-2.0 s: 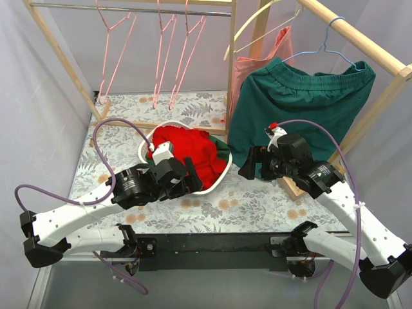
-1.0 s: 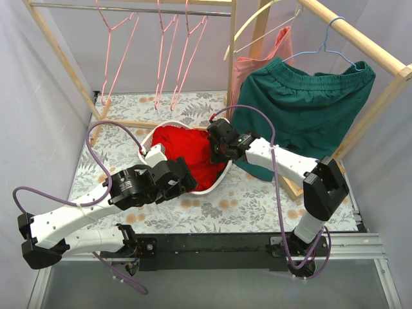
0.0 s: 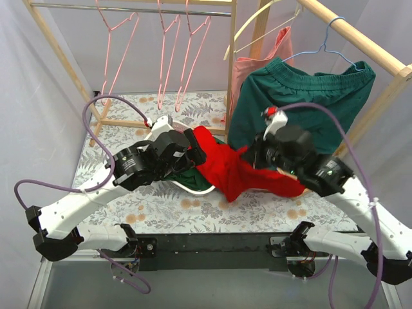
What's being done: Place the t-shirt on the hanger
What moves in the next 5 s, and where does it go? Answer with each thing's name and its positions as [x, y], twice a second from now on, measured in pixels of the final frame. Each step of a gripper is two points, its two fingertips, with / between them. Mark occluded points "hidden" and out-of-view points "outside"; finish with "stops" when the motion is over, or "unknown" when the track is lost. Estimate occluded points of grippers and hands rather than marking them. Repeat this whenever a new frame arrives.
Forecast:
red t-shirt: [241, 169] [242, 169] [254, 156] [242, 161] [216, 167] [237, 146] [252, 181] [253, 198] [248, 205] stops
white laundry basket: [185, 158] [185, 158] [182, 158] [162, 168] [138, 175] [134, 176] [132, 176] stops
robot's left gripper: [182, 163]/[205, 154] [178, 162]/[193, 155] [165, 169]/[178, 155] [140, 175]/[149, 156] [115, 190]/[119, 168] [107, 167]/[115, 144] [138, 159]/[155, 141] [184, 186]/[205, 179] [193, 197]/[206, 191] [186, 197]/[198, 192] [191, 190]/[192, 189]
robot's right gripper: [243, 154]/[243, 154] [279, 159]/[279, 159] [309, 132]/[309, 132] [298, 132]/[298, 132] [275, 142]/[275, 142] [300, 105]/[300, 105] [248, 133]/[248, 133] [227, 183]/[240, 177] [232, 187]/[242, 184] [231, 187]/[243, 184] [240, 172]/[240, 172]

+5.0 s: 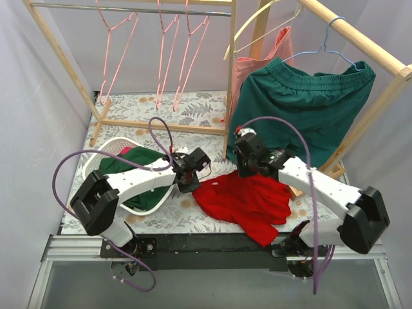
red t-shirt: [248, 203] [241, 181] [235, 159] [234, 188] [232, 192] stops
pink hanger: [190, 52] [191, 52] [192, 52] [189, 52] [190, 52] [189, 52] [190, 52] [185, 50] [179, 60] [173, 108] [173, 158]
robot's left gripper: [191, 190]/[192, 189] [190, 111]/[191, 111] [196, 116]/[198, 116] [195, 172]/[207, 173] [168, 83]/[190, 82] [172, 66]/[194, 65] [180, 69]/[187, 69] [183, 65]/[185, 65] [174, 70]/[176, 70] [163, 133]/[165, 133] [161, 171]/[162, 173]
robot's right gripper: [240, 172]/[240, 172] [269, 100]/[269, 100] [272, 109]/[272, 109] [252, 189]/[253, 189] [246, 186]/[251, 186] [237, 194]/[254, 191] [240, 193]/[253, 191] [240, 194]/[252, 191] [240, 194]/[252, 191] [241, 191]/[254, 188] [247, 200]/[258, 198]

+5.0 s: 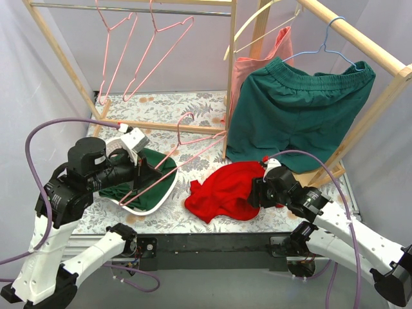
red t-shirt: [232, 192] [232, 192] [232, 191] [232, 191] [232, 191] [232, 191] [233, 189] [236, 187] stops
pink hanger: [173, 159] [187, 175] [190, 186] [191, 193] [194, 198] [203, 192] [214, 187] [228, 183] [235, 183] [237, 183] [240, 185]
robot's left gripper: [161, 171]/[162, 173] [170, 187]/[171, 189] [175, 193]/[176, 195] [179, 199]/[180, 201] [181, 204]/[181, 205] [191, 200]/[191, 202] [199, 195]/[200, 196] [217, 187]/[218, 188] [229, 190]/[230, 191] [229, 195]/[230, 196] [233, 196]/[235, 197]
robot's right gripper: [247, 200]/[258, 198] [246, 201]/[255, 199] [250, 188]/[250, 188] [248, 193]/[253, 193] [244, 199]/[251, 197] [248, 195]/[248, 195] [244, 178]/[244, 178] [233, 172]/[233, 172] [240, 187]/[249, 184] [241, 174]/[255, 169] [247, 162]/[247, 162]

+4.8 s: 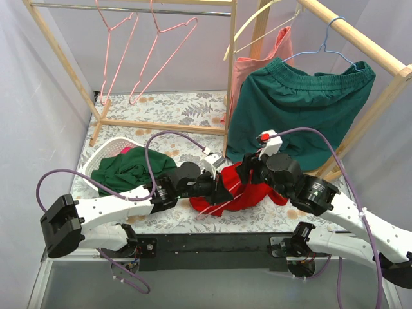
red t-shirt: [238, 187] [238, 188] [238, 188] [239, 188] [240, 188] [242, 186] [243, 182] [226, 178] [223, 177] [227, 178] [222, 176]
pink hanger: [239, 183] [241, 187] [242, 189] [243, 191] [241, 187] [240, 176] [239, 167] [231, 156] [232, 152] [232, 153] [229, 149]
robot's left gripper: [232, 196]/[233, 197] [228, 189]/[238, 192] [203, 206]/[213, 206] [215, 210]/[226, 210] [220, 206]/[222, 206] [203, 191]/[204, 191] [194, 193]/[196, 193] [206, 174]/[208, 174] [215, 150]/[217, 150] [203, 181]/[204, 181] [193, 168]/[195, 168]
robot's right gripper: [236, 167]/[251, 162] [251, 165]/[251, 165] [252, 165]/[252, 165] [250, 167]/[250, 167] [251, 164]/[251, 164] [255, 151]/[255, 151] [259, 143]/[259, 143] [254, 130]/[254, 130] [243, 131]/[243, 131] [250, 123]/[250, 123] [243, 123]/[243, 123]

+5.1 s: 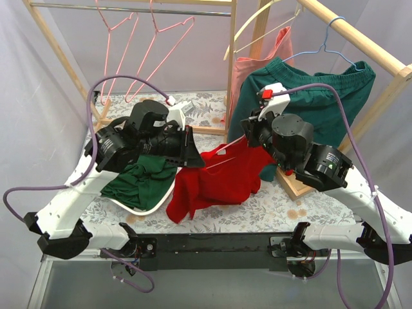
red t-shirt: [221, 176] [217, 181] [233, 158] [221, 175] [218, 182] [218, 184] [216, 183] [214, 177] [199, 161] [175, 138] [191, 118]
pink hanger: [229, 147] [225, 152] [251, 126] [227, 142] [223, 156] [222, 159] [218, 157] [204, 148] [180, 126] [165, 80] [190, 64]
robot's left gripper: [203, 163]/[205, 164] [211, 161]/[225, 165] [200, 126]/[215, 138] [188, 145]/[204, 157] [185, 165]/[201, 175] [190, 177]/[196, 183] [191, 179]/[193, 181] [187, 177]/[188, 178] [165, 163]/[167, 164] [158, 123]/[161, 124] [182, 106]/[184, 106]
robot's right gripper: [243, 121]/[243, 121] [234, 132]/[234, 132] [258, 99]/[258, 99] [231, 116]/[231, 116] [225, 133]/[225, 133] [222, 133]/[222, 133] [217, 133]/[217, 133] [210, 144]/[231, 132] [241, 144]/[264, 139] [235, 142]/[258, 137] [237, 142]/[259, 137]

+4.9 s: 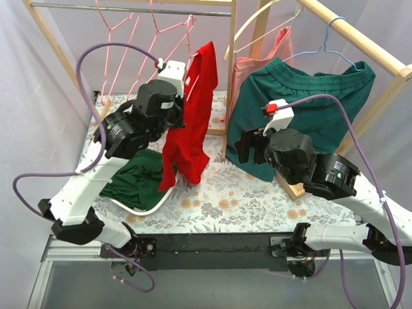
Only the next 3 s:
red t-shirt: [191, 119] [195, 109] [200, 99] [202, 99] stops
pink hanger: [190, 65] [194, 56] [197, 47] [200, 48] stops
robot's left gripper: [179, 108]/[182, 108] [189, 85]/[191, 85] [191, 80]/[193, 80] [181, 88]/[209, 92] [166, 83]/[194, 87] [222, 137]/[245, 146] [197, 193]/[220, 197]
robot's right gripper: [236, 142]/[259, 136] [237, 146]/[259, 139] [236, 150]/[258, 143] [236, 153]/[258, 146] [232, 159]/[253, 151] [243, 185]/[263, 182] [246, 197]/[267, 197]

